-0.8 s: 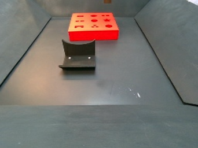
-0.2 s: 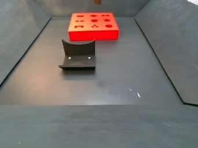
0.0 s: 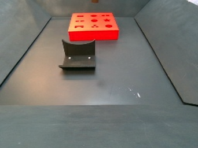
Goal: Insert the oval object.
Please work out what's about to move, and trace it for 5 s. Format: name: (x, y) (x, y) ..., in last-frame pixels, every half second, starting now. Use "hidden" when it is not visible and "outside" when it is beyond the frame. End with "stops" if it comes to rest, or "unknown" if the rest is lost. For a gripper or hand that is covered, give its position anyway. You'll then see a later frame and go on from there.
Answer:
brown oval peg: (95, 1) (91, 1) (90, 1) (91, 3) (91, 5) (93, 6) (93, 8) (94, 8) (94, 8) (93, 8) (92, 8)

